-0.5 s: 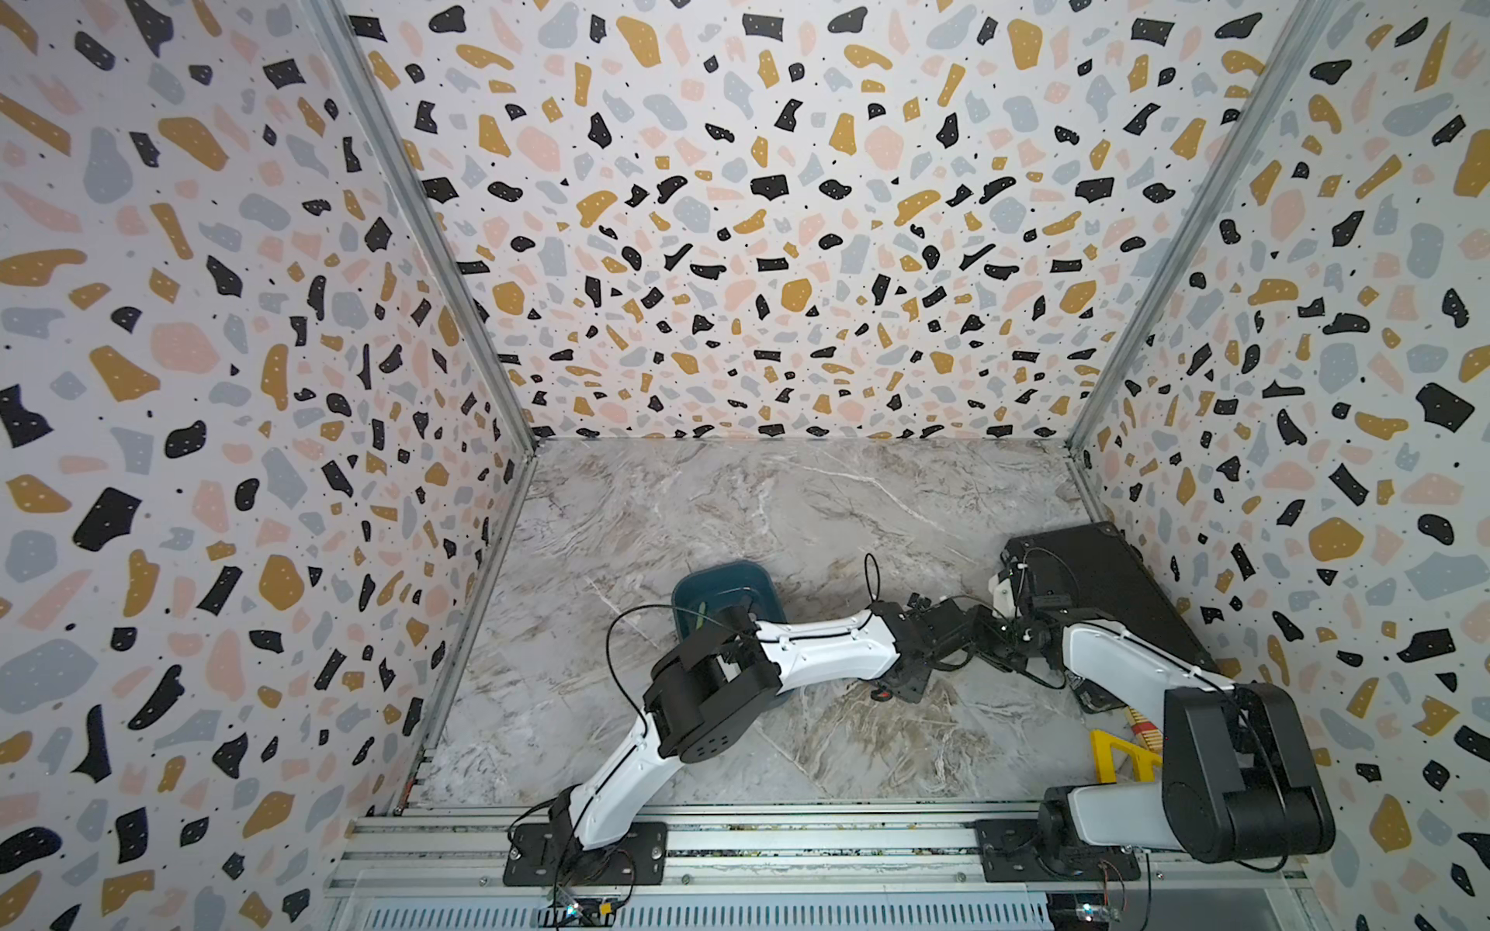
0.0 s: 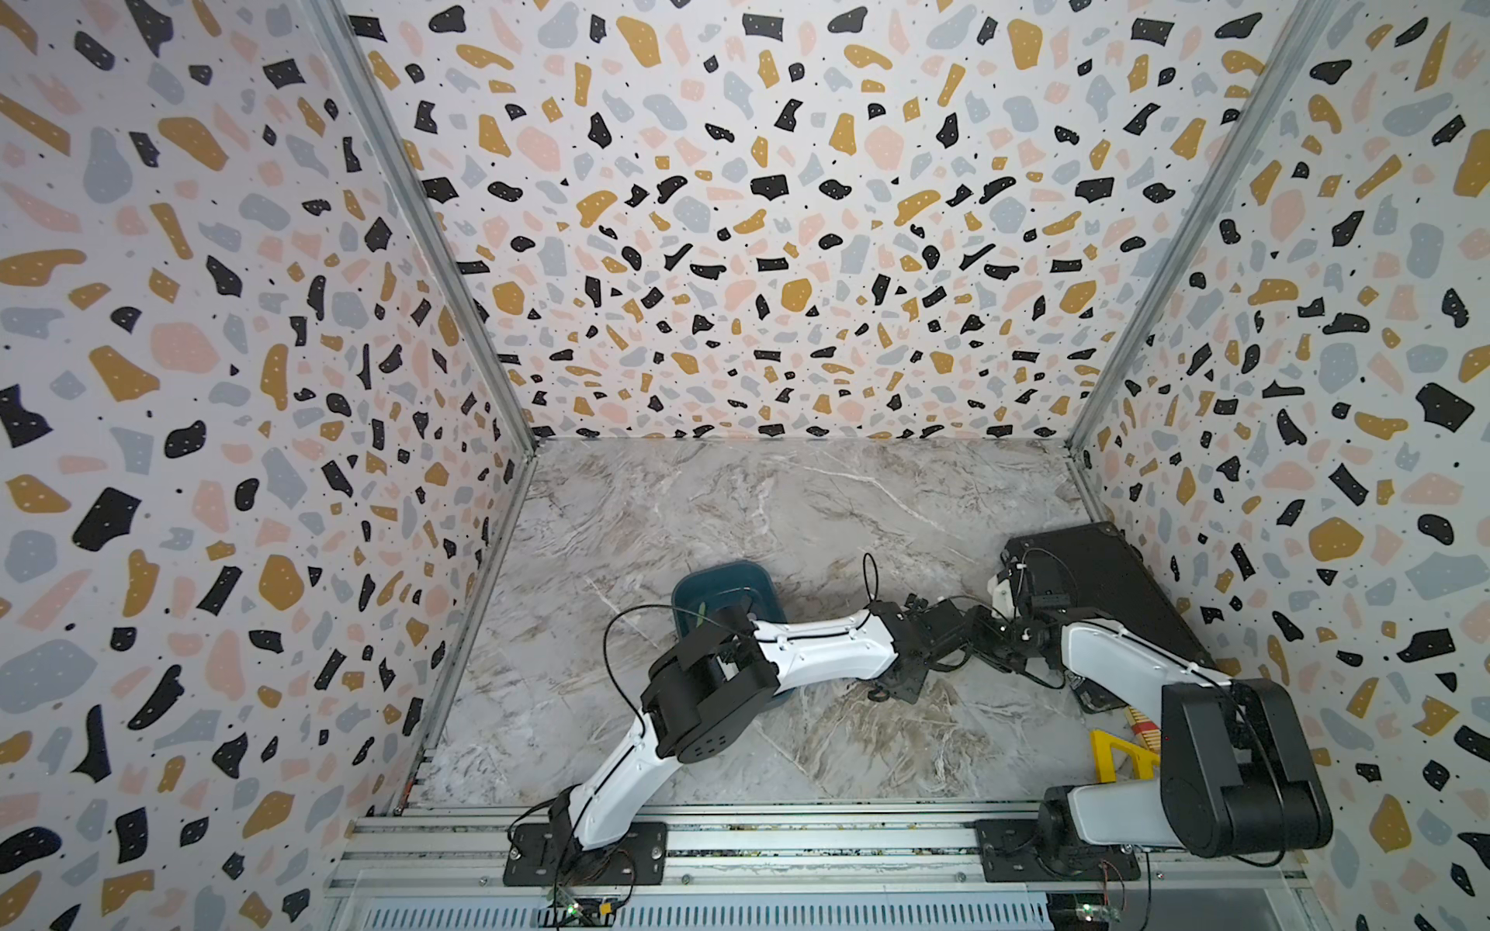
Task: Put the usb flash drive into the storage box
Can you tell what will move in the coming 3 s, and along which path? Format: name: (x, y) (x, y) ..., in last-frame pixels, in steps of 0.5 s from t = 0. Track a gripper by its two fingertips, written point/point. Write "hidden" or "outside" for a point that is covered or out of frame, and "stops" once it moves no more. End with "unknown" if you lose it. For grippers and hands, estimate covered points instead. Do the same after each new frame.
robot's left gripper: (881, 676)/(891, 680) (824, 620)/(834, 623) (752, 616)/(761, 617) (741, 627)/(779, 627) (646, 584)/(694, 583) (580, 623)/(634, 618) (589, 602)/(638, 598)
robot's right gripper: (950, 634)/(970, 645) (948, 634)/(967, 645) (947, 634)/(965, 646) (947, 635)/(966, 647) (945, 584)/(969, 591) (990, 584)/(1027, 586) (999, 589)/(1036, 591)

